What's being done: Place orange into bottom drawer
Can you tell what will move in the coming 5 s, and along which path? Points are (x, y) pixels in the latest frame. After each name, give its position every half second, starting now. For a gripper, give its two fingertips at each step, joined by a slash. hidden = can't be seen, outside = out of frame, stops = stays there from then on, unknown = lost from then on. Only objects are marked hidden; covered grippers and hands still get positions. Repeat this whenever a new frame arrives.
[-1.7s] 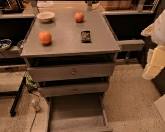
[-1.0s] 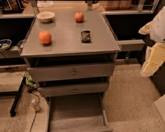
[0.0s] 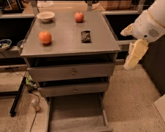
robot gripper: (127, 67)/(122, 33) (120, 63)/(115, 31) (113, 59)/(109, 30) (105, 55)/(102, 27) (97, 51)/(94, 25) (91, 49)/(88, 25) (88, 49)/(86, 27) (84, 48)/(82, 28) (79, 46)/(77, 27) (73, 44)/(71, 26) (70, 44)/(68, 27)

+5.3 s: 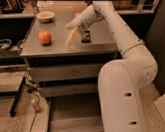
orange: (45, 37) (45, 37) (45, 37) (45, 37) (45, 37) (45, 38) (44, 40) (44, 40) (44, 41) (44, 40) (45, 36)
robot gripper: (68, 44)/(66, 27) (62, 44)/(61, 27) (57, 44)/(55, 28) (52, 44)/(51, 29) (49, 45)/(48, 30) (45, 45)/(44, 31) (43, 43)/(42, 34) (42, 43)/(42, 34) (43, 44)/(42, 35) (43, 43)/(43, 34) (43, 39)/(43, 29)

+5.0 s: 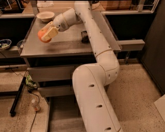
orange: (45, 36) (49, 31) (55, 28) (65, 26) (68, 29) (70, 36) (73, 42) (77, 48) (78, 53) (79, 60) (80, 66)
robot gripper: (43, 39)/(43, 29) (47, 34)/(47, 25) (53, 32)/(53, 22) (63, 30)/(63, 18) (66, 34)/(66, 22) (67, 40)/(67, 29) (70, 47)/(71, 35) (74, 52)/(75, 41) (75, 57)/(76, 46) (76, 65)/(77, 54) (77, 70)/(78, 59)

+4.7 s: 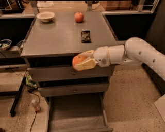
orange: (80, 63) (80, 67) (79, 72) (78, 83) (76, 98) (77, 98) (78, 97) (79, 97) (77, 99) (76, 101) (76, 101)
robot gripper: (77, 67)/(78, 56) (77, 71)/(78, 61) (77, 76)/(78, 65) (75, 87)/(77, 76) (73, 103)/(76, 91) (73, 103)/(76, 91) (75, 102)/(77, 90) (75, 102)/(78, 91) (73, 104)/(77, 93) (73, 105)/(76, 95) (72, 105)/(76, 95)

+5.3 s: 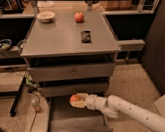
orange: (76, 101) (76, 100) (76, 99) (75, 104) (76, 108) (75, 109) (75, 110) (76, 110) (77, 111) (76, 112) (76, 114)
robot gripper: (72, 104)/(76, 95) (72, 103)/(76, 94) (72, 102)/(76, 94) (71, 107)/(75, 99) (71, 111)/(75, 103) (71, 111)/(74, 104) (70, 112)/(74, 105) (72, 112)/(75, 106) (72, 112)/(76, 107) (71, 113)/(75, 109) (72, 115)/(75, 111)

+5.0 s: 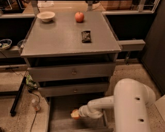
orange: (76, 114) (76, 115) (76, 115) (75, 117) (75, 118) (75, 119) (75, 120) stops
robot gripper: (72, 115)/(75, 111) (72, 116)/(75, 112) (72, 116)/(75, 112) (71, 117)/(75, 114) (71, 119)/(75, 116) (70, 120)/(74, 117) (71, 121)/(75, 118) (70, 121)/(75, 118) (70, 121)/(75, 119) (71, 121)/(76, 118) (71, 121)/(77, 116)

